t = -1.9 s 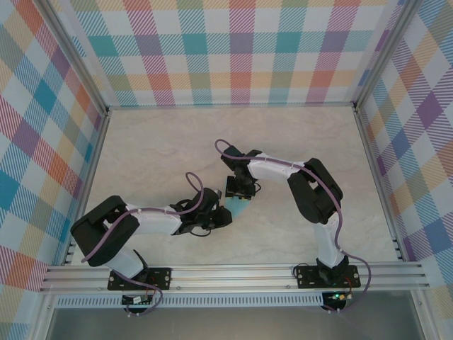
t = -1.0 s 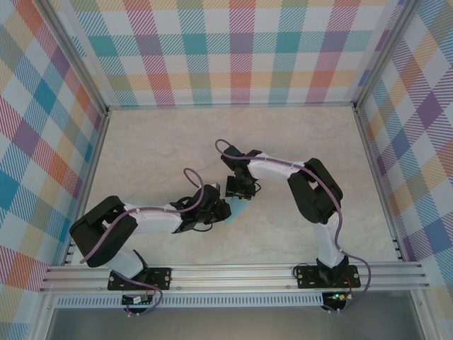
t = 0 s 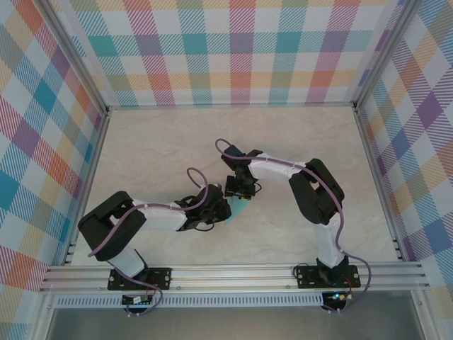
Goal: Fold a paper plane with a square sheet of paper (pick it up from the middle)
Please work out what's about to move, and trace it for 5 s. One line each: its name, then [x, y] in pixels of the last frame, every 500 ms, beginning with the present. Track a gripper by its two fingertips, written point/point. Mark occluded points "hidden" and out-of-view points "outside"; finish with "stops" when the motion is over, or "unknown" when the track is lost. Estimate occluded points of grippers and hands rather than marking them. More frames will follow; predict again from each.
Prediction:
robot's left gripper: [229, 212]/[229, 211] [229, 212]/[229, 212] [229, 212]/[229, 212] [230, 212]/[230, 212] [232, 211]/[232, 211] [232, 211]/[233, 211] [232, 211]/[233, 211] [231, 212]/[231, 212] [232, 211]/[232, 211] [236, 206]/[237, 206] [233, 213]/[233, 213]
robot's right gripper: [231, 197]/[241, 198] [239, 192]/[248, 193] [233, 201]/[233, 201] [233, 201]/[233, 201] [237, 189]/[237, 189] [242, 177]/[242, 177] [254, 166]/[256, 167] [237, 190]/[238, 190] [233, 195]/[234, 196] stops

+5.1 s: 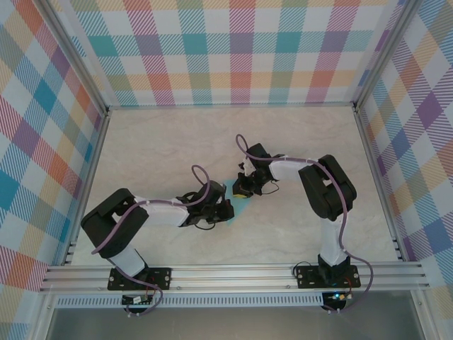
robot's left gripper: [233, 214]/[233, 214] [229, 217]/[229, 217] [230, 219]/[230, 219] [230, 220]/[230, 220] [226, 225]/[226, 225] [227, 219]/[227, 219] [231, 220]/[231, 220] [230, 223]/[230, 223] [226, 230]/[226, 230] [219, 209]/[224, 209] [220, 201]/[226, 200]
robot's right gripper: [234, 195]/[235, 196] [234, 195]/[235, 196] [234, 196]/[235, 196] [234, 196]/[235, 196] [234, 196]/[234, 196] [234, 196]/[234, 196] [234, 196]/[234, 196] [234, 196]/[234, 196] [234, 196]/[234, 196] [233, 186]/[242, 188] [237, 188]/[247, 192]

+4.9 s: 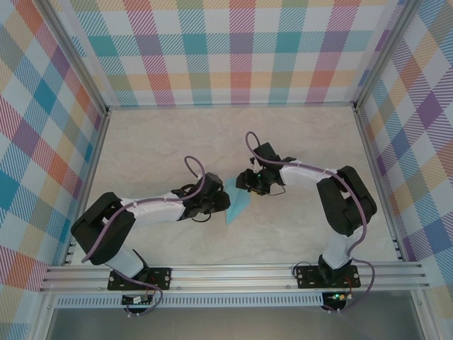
light blue folded paper: [236, 196] [236, 196] [236, 196] [236, 196] [234, 193] [228, 181] [226, 176] [226, 176] [226, 175] [226, 175] [220, 175]
robot's left gripper: [220, 202]/[227, 201] [218, 201]/[223, 200] [218, 201]/[224, 199] [211, 198]/[217, 196] [200, 198]/[210, 193] [210, 189]/[221, 181] [215, 192]/[225, 181] [216, 192]/[223, 184] [218, 186]/[221, 182] [216, 184]/[219, 181] [215, 182]/[215, 182]
robot's right gripper: [238, 187]/[248, 190] [233, 188]/[240, 191] [231, 191]/[238, 193] [229, 190]/[236, 193] [232, 189]/[233, 189] [225, 176]/[226, 176] [224, 172]/[225, 172] stops

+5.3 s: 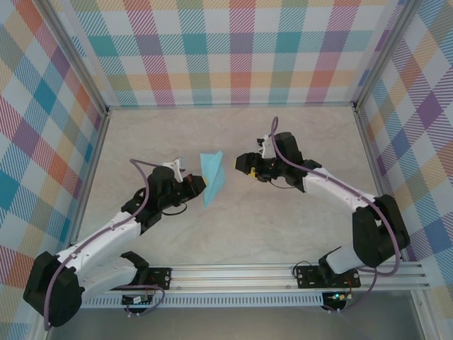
light blue folded paper: [212, 176] [201, 188] [205, 188] [209, 189] [212, 190] [212, 190] [215, 188] stops
robot's left gripper: [205, 181]/[206, 181] [194, 183]/[194, 183] [205, 189]/[206, 189] [215, 193]/[227, 196] [187, 191]/[207, 186] [161, 203]/[180, 192] [175, 202]/[191, 191] [192, 196]/[202, 188] [199, 197]/[207, 191] [207, 193]/[211, 189] [210, 191]/[210, 191]
robot's right gripper: [234, 166]/[244, 171] [262, 175]/[280, 181] [284, 177]/[303, 188] [285, 179]/[304, 189] [237, 191]/[251, 191] [205, 202]/[213, 200] [212, 200]/[220, 198] [216, 196]/[223, 198] [219, 193]/[225, 196] [220, 193]/[225, 196] [226, 191]/[235, 194]

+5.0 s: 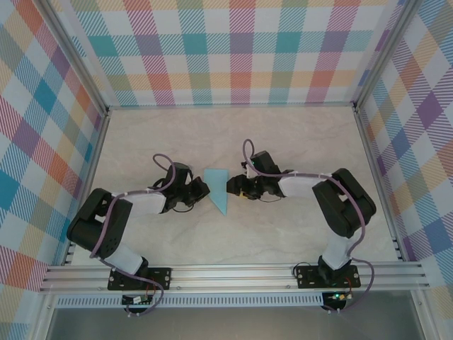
light blue folded paper: [216, 188] [212, 195] [213, 193] [212, 194] [207, 196] [207, 196] [207, 196] [206, 195] [205, 195] [203, 195] [201, 198]
robot's left gripper: [210, 191]/[210, 191] [205, 198]/[205, 198] [208, 194]/[208, 194] [209, 194]/[209, 194] [208, 195]/[211, 193] [204, 195]/[207, 193] [205, 194]/[206, 194] [203, 195]/[204, 195] stops
robot's right gripper: [226, 191]/[236, 194] [224, 201]/[237, 195] [214, 216]/[223, 205] [213, 212]/[219, 203] [215, 206]/[216, 204] [216, 207]/[217, 204] [210, 208]/[216, 199] [208, 205]/[214, 197] [208, 206]/[211, 199] [206, 207]/[209, 201] [206, 205]/[208, 201]

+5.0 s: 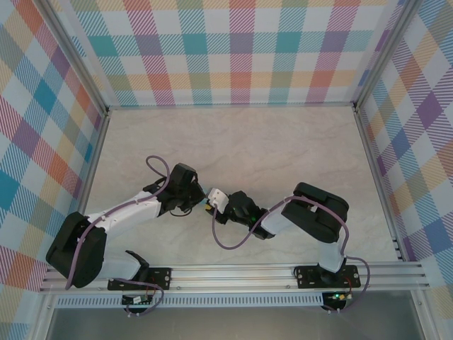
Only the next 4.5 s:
light blue folded paper: [201, 198] [201, 198] [201, 198] [202, 197] [206, 193] [210, 191] [213, 188] [217, 186] stops
robot's left gripper: [201, 196]/[202, 196] [200, 197]/[200, 197] [186, 195]/[194, 187] [176, 197]/[184, 188] [178, 199]/[187, 191] [185, 196]/[192, 191] [196, 196]/[201, 193] [204, 189]/[207, 187] [211, 186]/[212, 185] [213, 185]/[213, 185]
robot's right gripper: [206, 205]/[208, 201] [205, 205]/[207, 202] [204, 206]/[204, 206] [205, 204]/[205, 204] [210, 200]/[210, 200] [215, 197]/[215, 197] [218, 194]/[219, 194] [221, 193]/[221, 193] stops

